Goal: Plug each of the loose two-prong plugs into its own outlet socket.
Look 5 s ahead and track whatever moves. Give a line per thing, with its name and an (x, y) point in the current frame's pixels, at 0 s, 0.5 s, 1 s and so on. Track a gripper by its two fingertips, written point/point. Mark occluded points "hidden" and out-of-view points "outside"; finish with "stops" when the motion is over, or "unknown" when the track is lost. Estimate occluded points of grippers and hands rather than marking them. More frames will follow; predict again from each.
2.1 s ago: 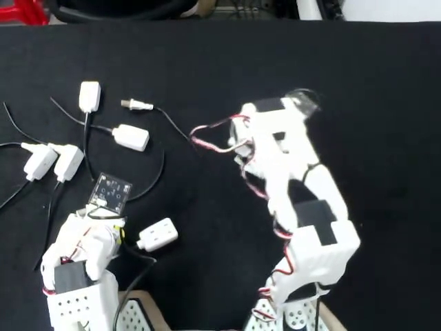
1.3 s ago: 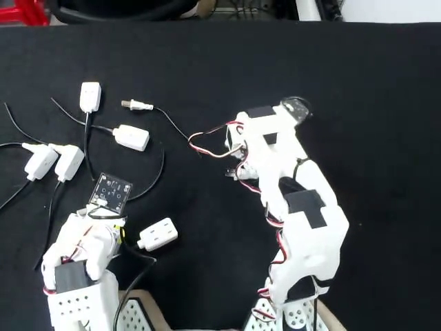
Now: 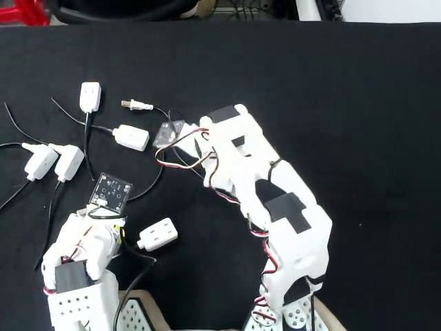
white two-prong plug: hidden hidden hidden hidden hidden hidden (174, 153) (160, 186) (161, 198) (171, 201) hidden
left gripper: (118, 238)/(106, 235) (118, 238)/(106, 235) (119, 238)/(106, 235) (119, 239)/(107, 235) (120, 237)/(107, 234) (120, 232)/(107, 230) (132, 203)/(119, 209) (147, 197)/(135, 201) (153, 179)/(143, 192) (120, 239)/(107, 234) (90, 226)/(77, 229)
right gripper: (226, 183)/(232, 174) (226, 183)/(230, 174) (224, 190)/(229, 180) (224, 192)/(228, 182) (215, 183)/(220, 174) (192, 162)/(202, 156) (170, 155)/(183, 149) (153, 188)/(166, 179) (151, 200)/(161, 190) (165, 208)/(176, 201) (163, 224)/(173, 218)

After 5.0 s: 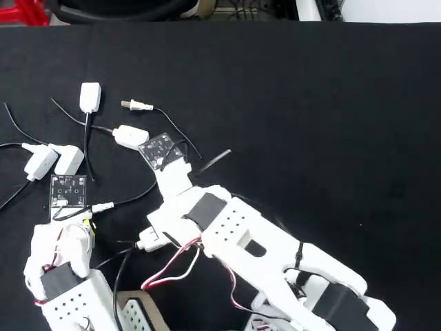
white two-prong plug: hidden hidden hidden hidden hidden hidden (175, 223) (175, 226) (179, 232) (180, 239) hidden
white outlet socket: (158, 235) (158, 235) (158, 235) (159, 236) (160, 238) (161, 240) (164, 239) (166, 240) (171, 244) (170, 256) hidden
left gripper: (90, 226)/(77, 229) (90, 226)/(77, 229) (90, 226)/(77, 229) (91, 226)/(78, 229) (92, 225)/(79, 228) (93, 225)/(80, 228) (117, 234)/(104, 231) (155, 241)/(143, 233) (170, 242)/(157, 233) (170, 248)/(160, 241) (147, 225)/(136, 220)
right gripper: (163, 224)/(173, 218) (165, 224)/(175, 218) (167, 226)/(178, 219) (167, 227)/(178, 220) (166, 229)/(176, 222) (165, 231)/(175, 224) (187, 223)/(198, 216) (241, 203)/(253, 198) (245, 189)/(257, 185) stops

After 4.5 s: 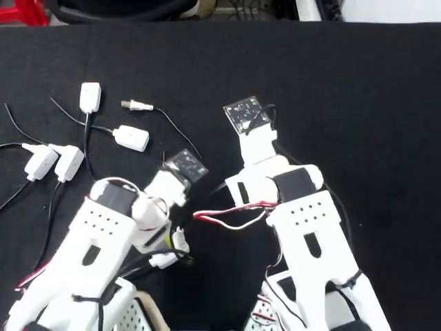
white two-prong plug: (180, 239) hidden hidden hidden hidden (124, 168) (124, 168) (124, 168) (123, 170) hidden hidden
white outlet socket: (170, 256) hidden hidden hidden hidden (103, 174) (103, 174) (103, 175) (102, 178) hidden hidden
white outlet socket: (131, 137) (131, 137) (131, 137) (131, 137) (131, 137) (131, 137) (130, 138) (125, 139) (119, 145) (134, 165) (120, 198)
white outlet socket: (90, 97) (90, 97) (90, 97) (90, 97) hidden hidden hidden hidden hidden (137, 88) (142, 90)
left gripper: (170, 248)/(160, 241) (147, 225)/(136, 220) (124, 201)/(113, 198) (109, 177)/(94, 176) (122, 151)/(95, 151) (134, 128)/(98, 130) (135, 124)/(104, 127) (115, 127)/(103, 126) (113, 126)/(103, 128) (143, 138)/(131, 139) (141, 202)/(130, 197)

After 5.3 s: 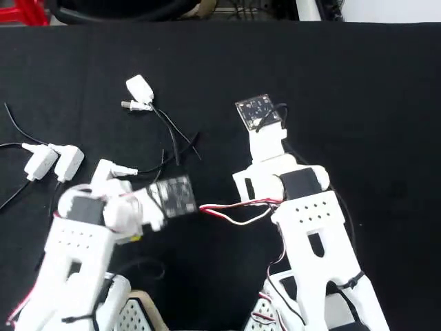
white outlet socket: hidden hidden hidden hidden hidden (153, 238) (148, 250) (140, 271) hidden hidden (143, 241)
left gripper: (137, 239)/(131, 228) (157, 246)/(151, 233) (145, 230)/(137, 221) (145, 242)/(138, 231) (146, 250)/(140, 238) (149, 244)/(143, 233) (147, 252)/(141, 241) (152, 277)/(147, 265) (152, 263)/(146, 252) (152, 262)/(146, 250) (143, 245)/(137, 233)

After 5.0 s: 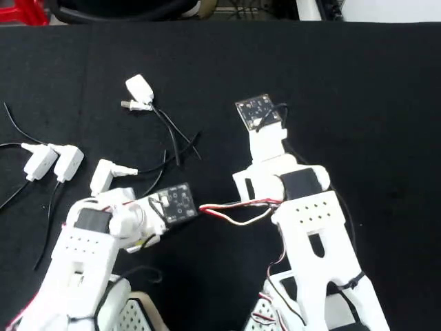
white outlet socket: (143, 241) hidden hidden hidden hidden hidden (170, 232) (172, 236) (177, 242) (182, 247) (184, 250)
left gripper: (143, 245)/(137, 233) (150, 240)/(144, 229) (157, 236)/(150, 224) (165, 231)/(157, 220) (191, 230)/(178, 219) (175, 223)/(154, 210) (158, 217)/(130, 200) (141, 213)/(111, 200) (124, 213)/(95, 207) (106, 213)/(79, 213) (99, 213)/(76, 216)
right gripper: (252, 185)/(264, 181) (252, 185)/(264, 181) (252, 185)/(264, 181) (252, 185)/(264, 181) (264, 182)/(276, 179) (264, 182)/(276, 179) (264, 182)/(276, 179) (250, 180)/(262, 176) (226, 177)/(239, 171) (202, 174)/(215, 166) (185, 168)/(200, 158)

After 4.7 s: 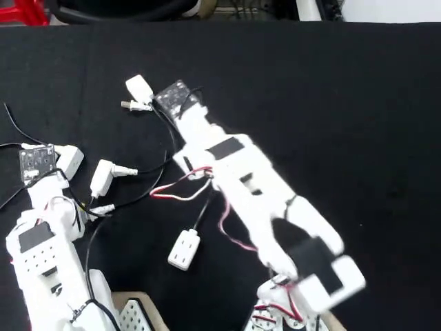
white two-prong plug: (123, 170) (123, 171) (123, 171) (123, 171) (123, 171) (123, 171) (123, 169) (127, 167) (137, 172) stops
white outlet socket: (102, 178) (103, 180) (104, 181) (104, 181) (104, 181) (104, 181) (105, 181) (112, 179) (117, 180) stops
white two-prong plug: (138, 105) (138, 105) (138, 105) (138, 105) (138, 105) (138, 105) (138, 109) (139, 122) (139, 134) stops
white two-prong plug: (99, 212) (103, 213) (107, 214) (107, 214) (107, 214) (107, 214) (111, 213) stops
left gripper: (99, 212)/(73, 216) (100, 214)/(78, 215) (100, 215)/(83, 215) (100, 215)/(83, 215) (100, 216)/(84, 215) (101, 216)/(85, 215) stops
right gripper: (192, 173)/(206, 164) (180, 164)/(195, 154) (167, 155)/(185, 143) (172, 153)/(187, 143) (176, 150)/(189, 142) (181, 148)/(191, 141) (181, 142)/(190, 137) (178, 129)/(187, 122) (185, 133)/(195, 124) (185, 159)/(196, 151) (182, 148)/(190, 141)

